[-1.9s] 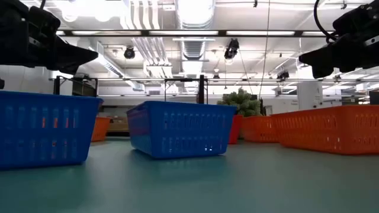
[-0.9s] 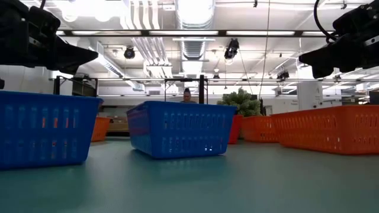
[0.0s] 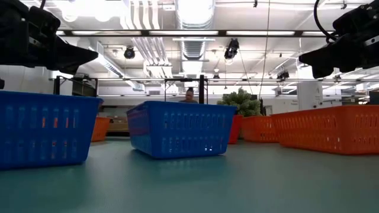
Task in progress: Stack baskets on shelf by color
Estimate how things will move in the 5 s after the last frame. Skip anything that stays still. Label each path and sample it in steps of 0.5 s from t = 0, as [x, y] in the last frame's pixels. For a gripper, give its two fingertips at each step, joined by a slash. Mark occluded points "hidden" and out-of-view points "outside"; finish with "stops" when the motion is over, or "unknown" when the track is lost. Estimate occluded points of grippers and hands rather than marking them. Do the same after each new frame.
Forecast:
blue plastic basket: [181, 129] [181, 129] [181, 129] [181, 129] [181, 129] [181, 129] [181, 129] [181, 129] [181, 129] [180, 129] [169, 96]
robot's left gripper: [98, 63]/[98, 63] [98, 63]/[98, 63] [99, 44]/[99, 44] [89, 4]/[89, 4] outside outside outside stops
robot's right gripper: [301, 72]/[300, 73] [302, 71]/[301, 72] [297, 60]/[296, 61] [294, 15]/[293, 16] outside outside [231, 19]/[228, 21] [214, 56]/[199, 66] [219, 95]/[204, 98] [207, 122]/[192, 124] [189, 94]/[189, 94]

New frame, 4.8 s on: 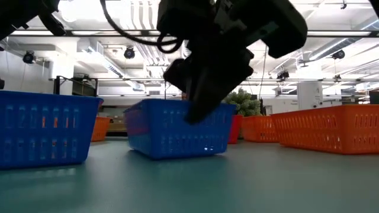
blue plastic basket: [179, 128] [155, 48] [124, 63] [127, 85] [129, 107] [129, 112] [129, 112] [129, 112] [123, 112] [118, 112] [114, 112]
robot's right gripper: [195, 121]/[193, 121] [156, 32]/[156, 32] [121, 58]/[121, 58] [128, 94]/[128, 94] [122, 93]/[124, 92] [131, 76]/[134, 74] [156, 101]/[156, 101] [154, 105]/[154, 105] [140, 101]/[140, 101] [132, 103]/[132, 103] [134, 93]/[134, 93]

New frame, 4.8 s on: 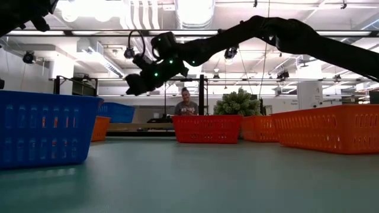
robot's left gripper: outside outside [93, 8]/[93, 8] [125, 34]/[125, 34] [142, 63]/[142, 63] [138, 90]/[138, 90] [127, 111]/[127, 111] [134, 93]/[134, 93] [165, 29]/[165, 29] [156, 26]/[156, 26] [114, 27]/[114, 27]
robot's right gripper: [127, 92]/[127, 92] [131, 105]/[131, 105] [135, 100]/[135, 100] [162, 56]/[162, 56] [192, 26]/[192, 26] [214, 12]/[214, 12] [225, 16]/[225, 16] [224, 28]/[224, 28] [220, 34]/[220, 34] [219, 33]/[219, 33] [220, 36]/[217, 37]

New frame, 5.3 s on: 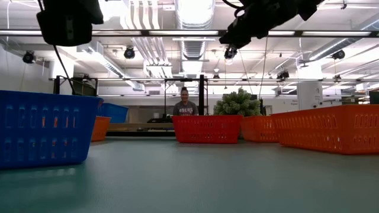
robot's left gripper: [97, 19]/[97, 19] [98, 10]/[98, 10] outside outside outside outside outside [54, 68]/[35, 63] [73, 82]/[64, 81] [61, 107]/[51, 108] [66, 117]/[58, 118]
robot's right gripper: [223, 39]/[219, 41] [224, 34]/[220, 36] [225, 38]/[222, 39] [224, 36]/[221, 37] [225, 37]/[222, 38] [233, 35]/[230, 36] [244, 26]/[240, 27] [263, 28]/[259, 28] [264, 27]/[260, 29] [263, 26]/[259, 27] [262, 24]/[258, 26]

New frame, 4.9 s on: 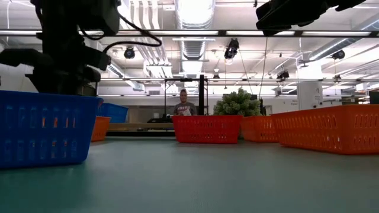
orange plastic basket: [76, 129] [79, 124] [82, 120] [117, 80] [139, 88] [140, 106] [140, 111] stops
robot's left gripper: [66, 113]/[58, 113] [63, 124]/[58, 125] [84, 108]/[84, 108] [122, 68]/[122, 68] [147, 80]/[147, 80] [147, 104]/[147, 104] [147, 103]/[147, 103] [148, 103]/[147, 103] [150, 85]/[149, 86] [171, 7]/[171, 2] outside
robot's right gripper: [262, 24]/[258, 26] [261, 25]/[257, 27] [261, 26]/[257, 28] [262, 29]/[258, 31] [264, 32]/[260, 34] [264, 32]/[260, 34] [265, 34]/[261, 36] [266, 36]/[262, 37] [265, 35]/[262, 37] [248, 32]/[244, 34] [203, 23]/[202, 23]

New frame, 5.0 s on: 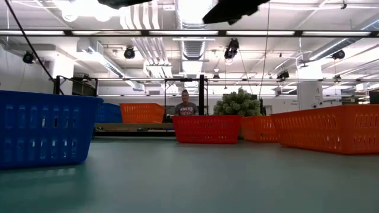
red plastic basket: [207, 129] [207, 129] [207, 129] [207, 129] [207, 129] [209, 129] [200, 129] [194, 129] [201, 128] [186, 91] [175, 64]
robot's left gripper: outside [129, 7]/[129, 6] [119, 4]/[119, 2] [119, 5]/[119, 4] [121, 7]/[121, 5] [121, 6]/[121, 5] [121, 6]/[121, 4] [121, 3]/[121, 1] [121, 2]/outside [120, 1]/outside outside
robot's right gripper: [203, 23]/[202, 23] [171, 46]/[171, 46] [149, 67]/[149, 67] [202, 81]/[202, 81] [242, 96]/[233, 100] [252, 121]/[243, 123] [215, 126]/[210, 126] [229, 103]/[220, 105] [229, 131]/[224, 131] [193, 86]/[193, 86] [174, 64]/[174, 64]

